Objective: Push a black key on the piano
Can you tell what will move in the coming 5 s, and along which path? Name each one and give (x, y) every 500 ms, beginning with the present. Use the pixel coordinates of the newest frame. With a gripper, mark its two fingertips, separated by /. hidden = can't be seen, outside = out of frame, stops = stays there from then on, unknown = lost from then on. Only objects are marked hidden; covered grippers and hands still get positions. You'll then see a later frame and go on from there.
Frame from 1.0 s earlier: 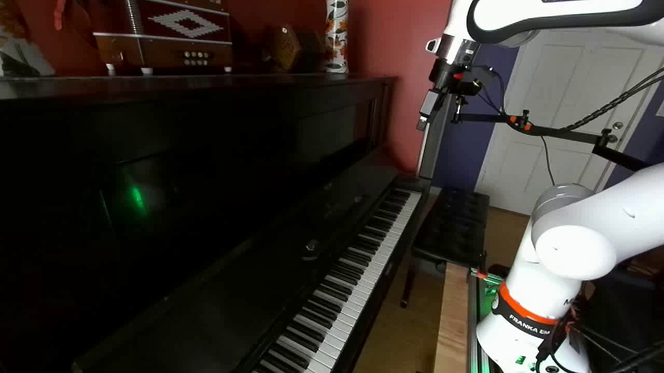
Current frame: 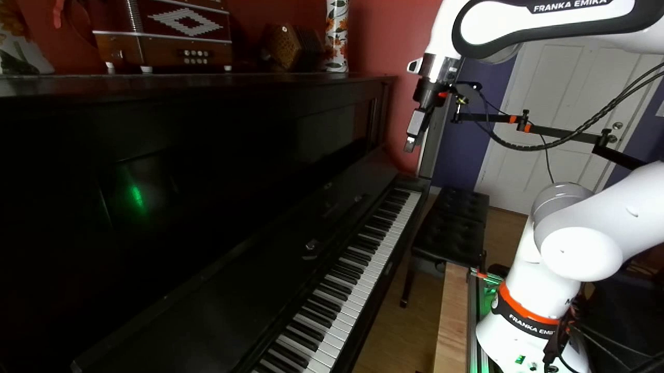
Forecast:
gripper: (416, 145)/(408, 152) (392, 202)/(384, 213) (392, 207)/(383, 218) (378, 231)/(369, 248) (371, 247)/(361, 264) (370, 256)/(364, 274) (355, 272)/(352, 279) (348, 286)/(348, 286) (342, 286)/(342, 287) (336, 290)/(336, 290) (334, 295)/(334, 295)

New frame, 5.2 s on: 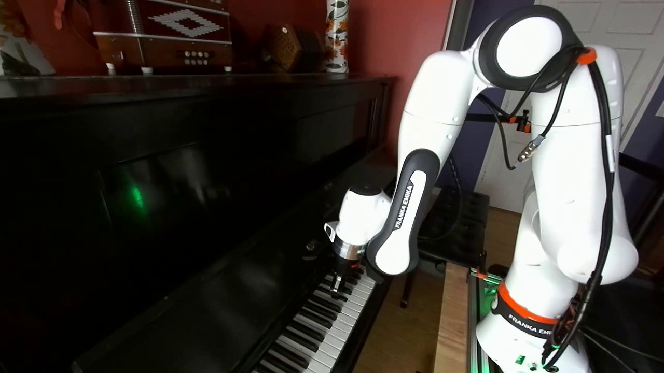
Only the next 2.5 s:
gripper: (334, 295)/(334, 295) (334, 295)/(334, 295) (329, 278)/(324, 288) (339, 249)/(328, 269) (357, 217)/(346, 235) (377, 198)/(366, 213)

